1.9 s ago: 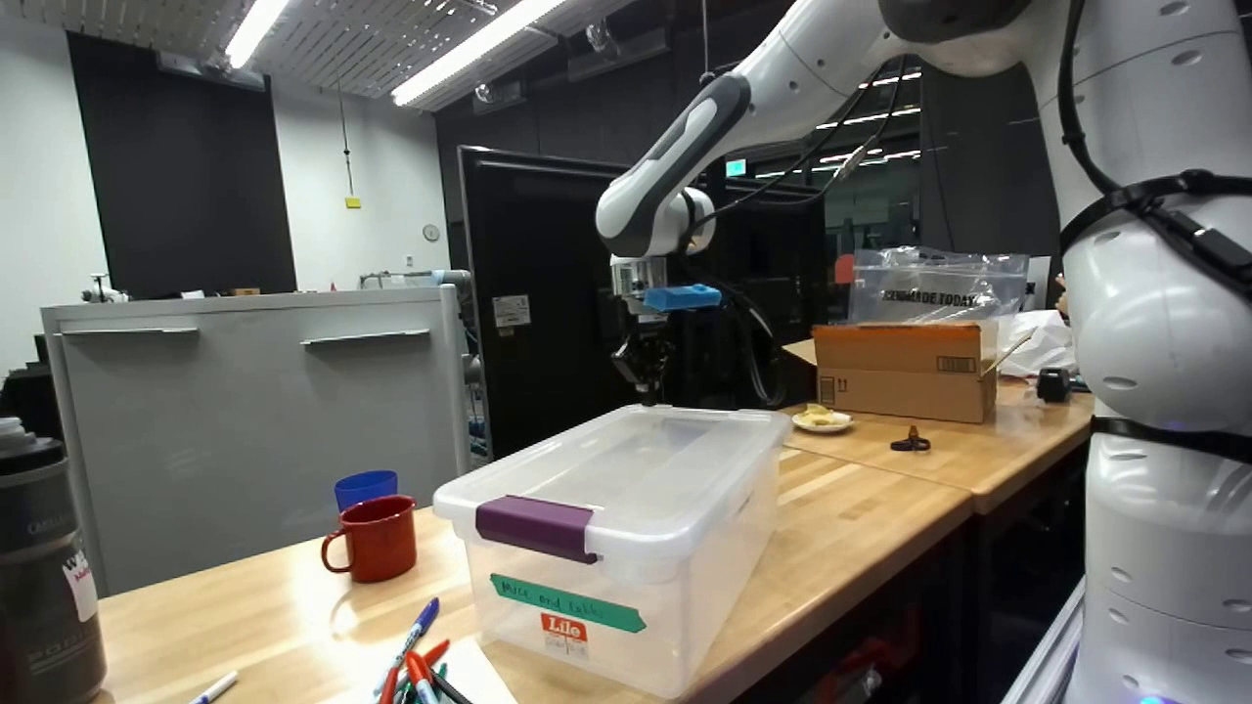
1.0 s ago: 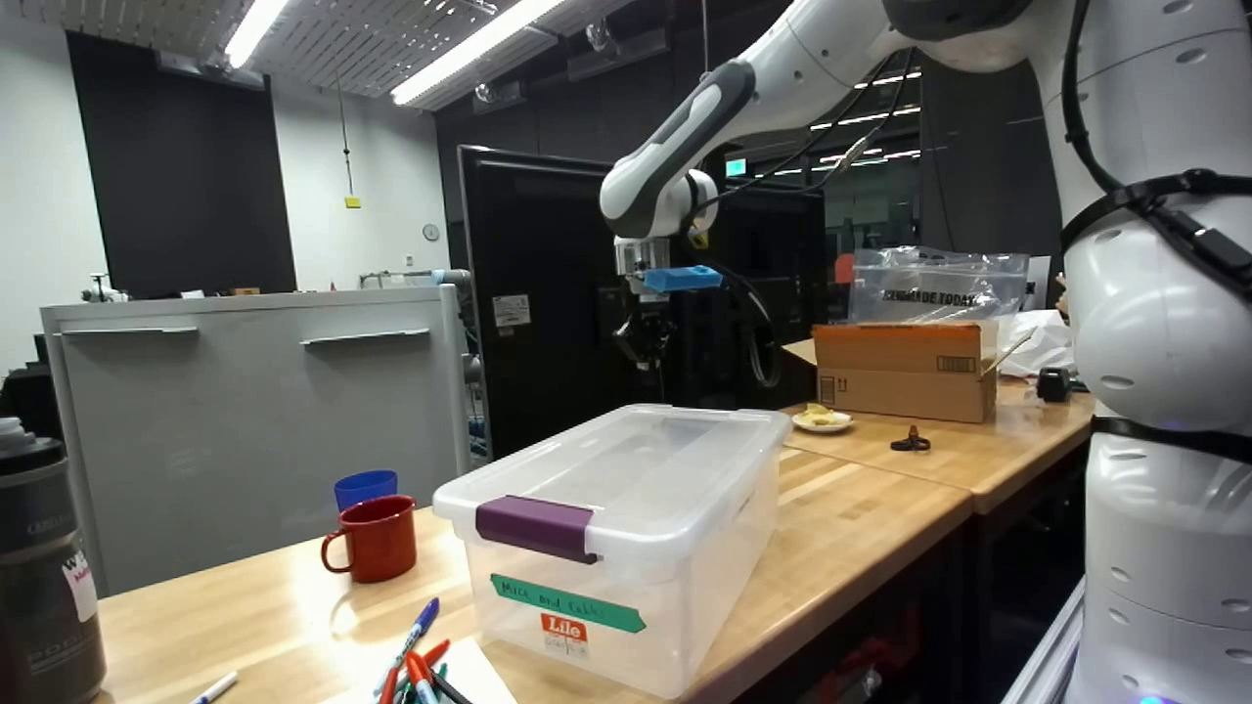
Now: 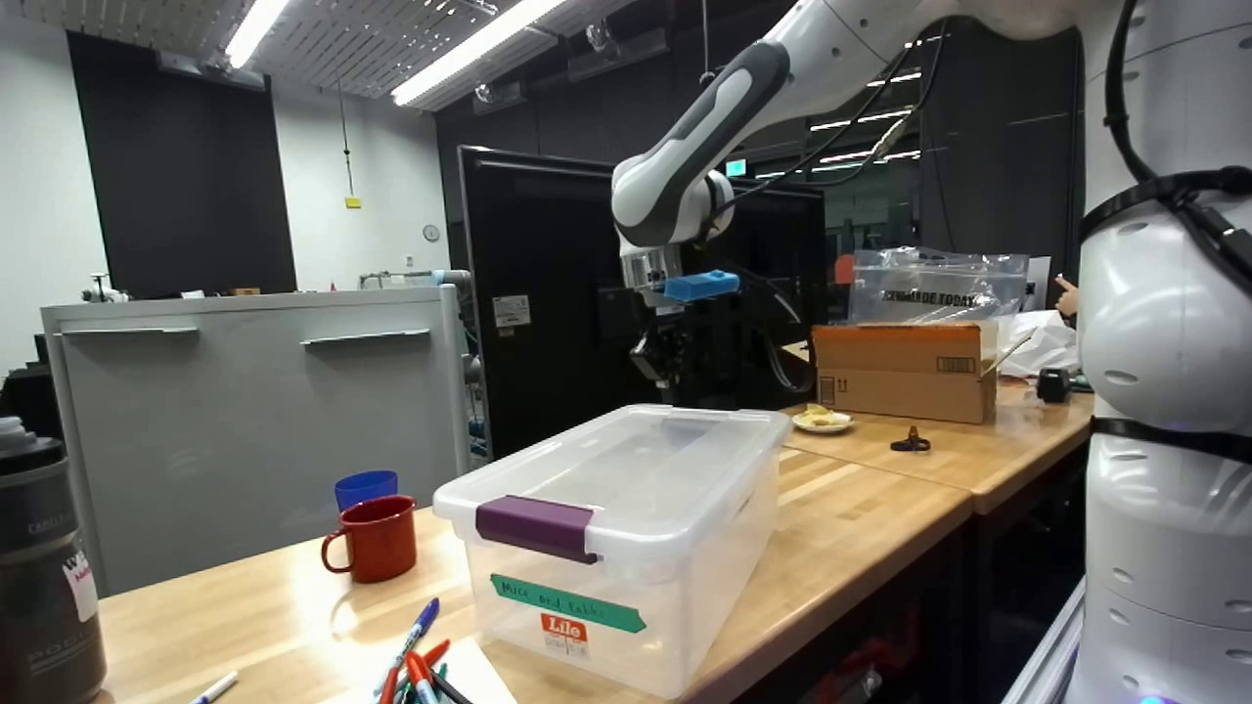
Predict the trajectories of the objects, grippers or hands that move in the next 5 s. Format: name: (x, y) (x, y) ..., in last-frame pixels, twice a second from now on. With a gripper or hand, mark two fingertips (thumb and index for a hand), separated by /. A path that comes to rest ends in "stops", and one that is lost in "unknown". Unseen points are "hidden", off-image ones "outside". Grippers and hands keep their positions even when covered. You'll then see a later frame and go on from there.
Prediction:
clear plastic storage bin with purple latch: (620, 538) (620, 538) (620, 538) (620, 538) (620, 538) (620, 538) (621, 537) (623, 533) (627, 525) (633, 513) (640, 501)
human hand: (1056, 276)/(1056, 303) (1056, 276)/(1058, 303) (1056, 276)/(1057, 303) (1058, 276)/(1058, 303) (1058, 276)/(1058, 303) (1057, 276)/(1058, 303) (1058, 276)/(1058, 303) (1028, 241)/(1025, 254) (983, 216)/(975, 210) (967, 261)/(959, 257) (951, 306)/(942, 304)

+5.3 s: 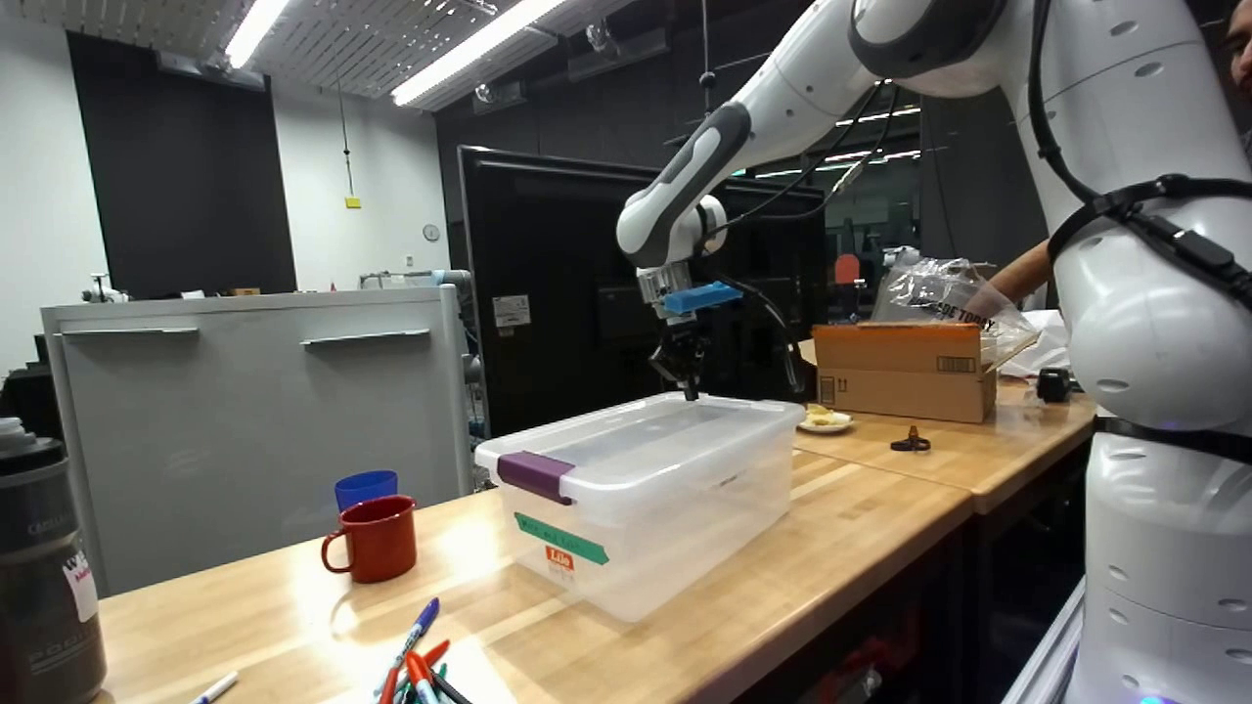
clear plastic storage bin with purple latch: (644, 495) (651, 490) (658, 484) (668, 477) (679, 470) (686, 466) (696, 462) (706, 459) (715, 458) (728, 458) (734, 458)
yellow snack chip: hidden hidden (945, 246) (954, 225) (958, 232) (995, 214) (1051, 211) hidden hidden hidden hidden
human hand: (943, 330)/(933, 329) (946, 305)/(937, 301) (952, 250)/(944, 243) (963, 223)/(956, 215) (966, 230)/(960, 222) (1002, 216)/(999, 205) (1058, 217)/(1056, 205) outside outside outside outside
gripper: (692, 400)/(692, 400) (701, 398)/(701, 399) (714, 396)/(714, 396) (725, 395)/(724, 395) (739, 394)/(739, 394) (753, 393)/(753, 393) (766, 393)/(766, 393) (779, 393)/(779, 393) (790, 394)/(789, 394) (809, 394)/(808, 394) (814, 368)/(793, 370)

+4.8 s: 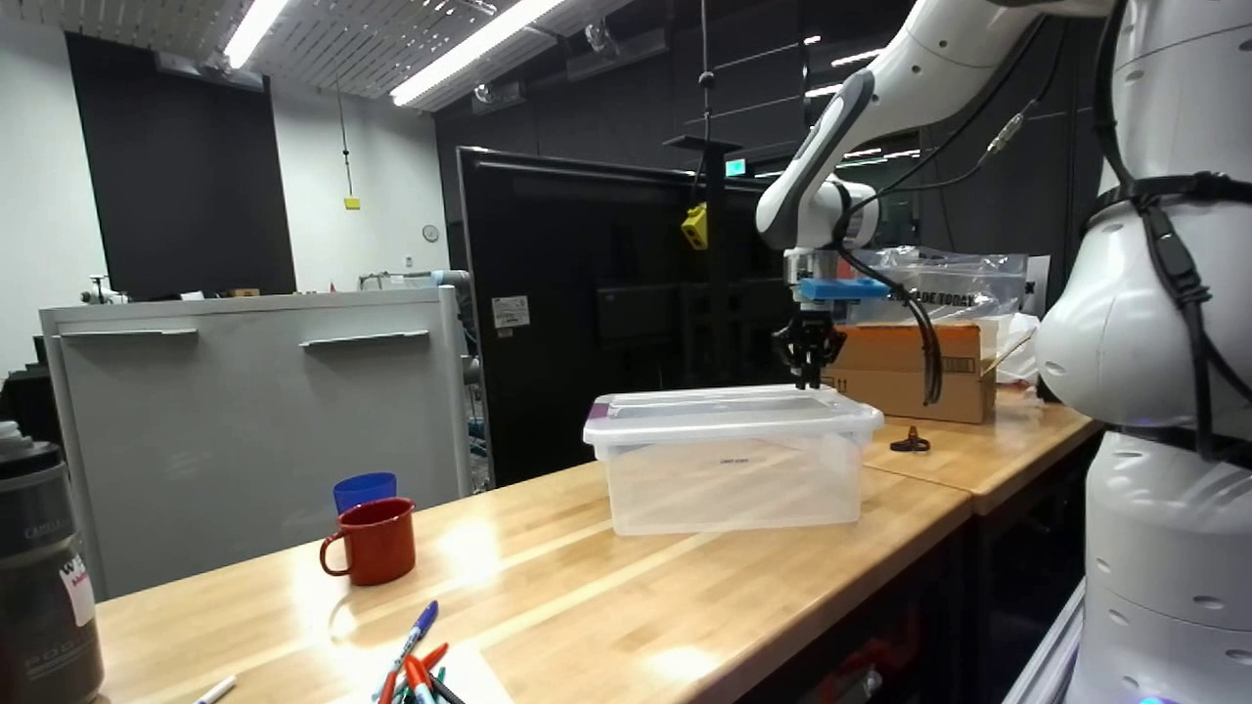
yellow snack chip: hidden (1105, 248) (1099, 244) (1177, 180) (1234, 133) hidden hidden hidden hidden hidden hidden
human hand: outside (1101, 260)/(1093, 252) (1101, 256)/(1086, 252) (1171, 194)/(1155, 189) (1231, 142)/(1218, 133) outside (1088, 242)/(1082, 229) outside outside outside outside
gripper: (813, 388)/(801, 389) (811, 331)/(780, 336) (767, 295)/(716, 296) (708, 288)/(650, 288) (671, 281)/(608, 286) (662, 268)/(602, 279) (667, 299)/(612, 315) (643, 331)/(588, 349) (634, 352)/(580, 365) (632, 356)/(579, 364) (619, 369)/(565, 375)

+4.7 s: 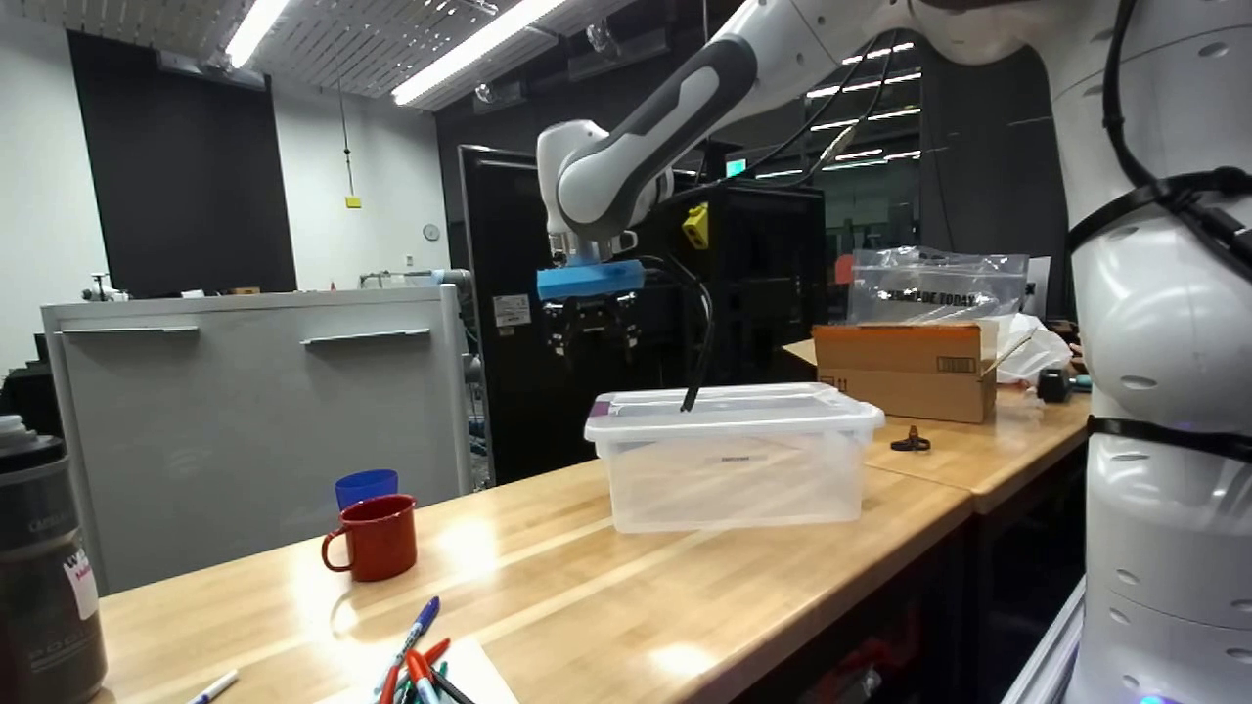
gripper: (625, 361)/(571, 368) (617, 376)/(562, 382) (623, 389)/(569, 397) (623, 389)/(570, 397) (623, 389)/(570, 397) (623, 389)/(570, 397) (625, 390)/(573, 397) (624, 406)/(572, 412) (621, 409)/(570, 416) (606, 408)/(578, 413) (601, 409)/(580, 412)

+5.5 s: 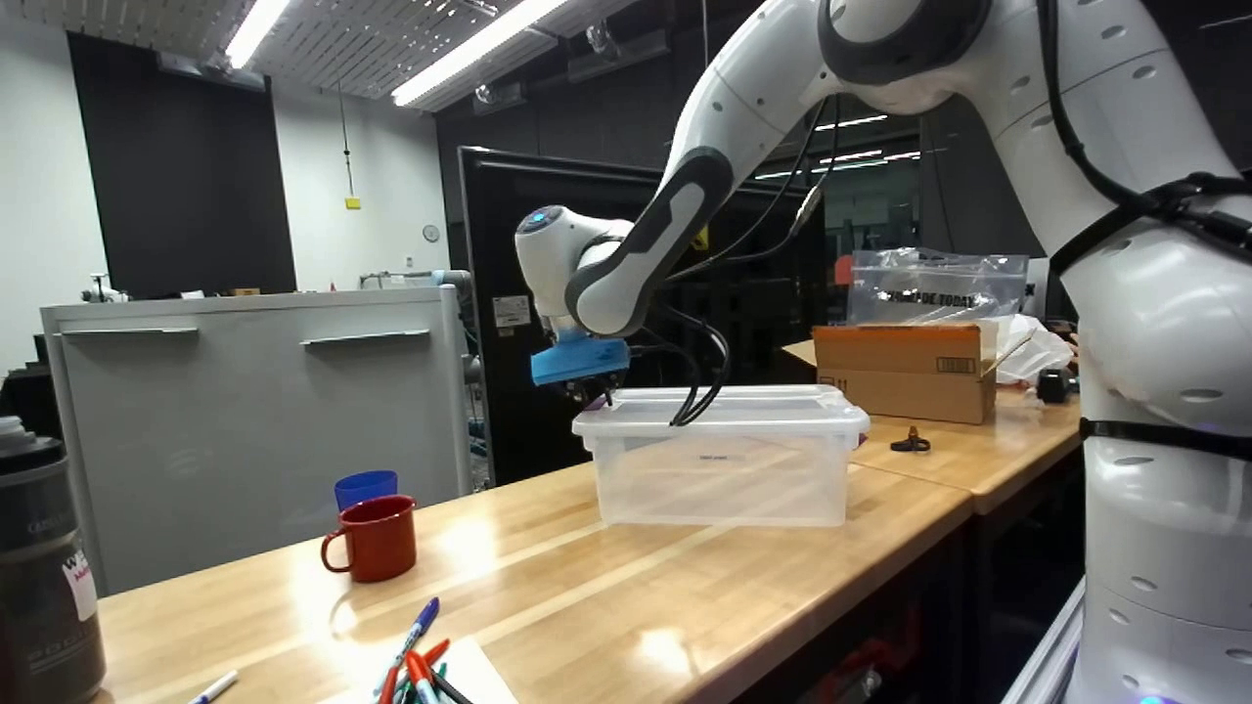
clear plastic storage bin with purple latch: (720, 454) (705, 455) (691, 457) stops
gripper: (608, 402)/(588, 405) (588, 401)/(569, 406) (565, 396)/(546, 403) (553, 375)/(535, 382) (569, 343)/(553, 347) (554, 366)/(529, 374) (556, 370)/(511, 386) (573, 354)/(525, 367) (595, 377)/(546, 387) (609, 397)/(560, 405) (597, 405)/(545, 413)

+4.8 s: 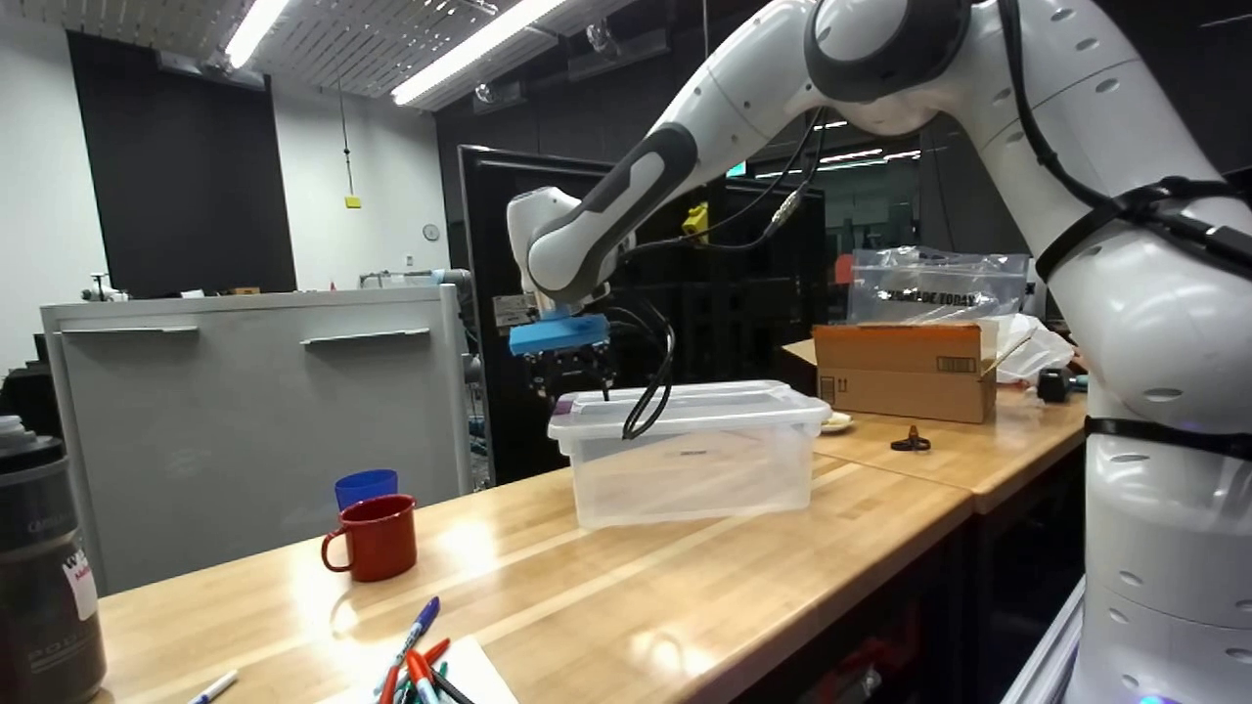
gripper: (605, 400)/(554, 407) (582, 411)/(530, 420) (572, 413)/(548, 418) (577, 408)/(555, 413) (593, 406)/(560, 415) (619, 406)/(570, 421) (628, 404)/(579, 423) (616, 390)/(567, 410) (601, 379)/(552, 400) (598, 380)/(551, 400) (608, 386)/(564, 405)

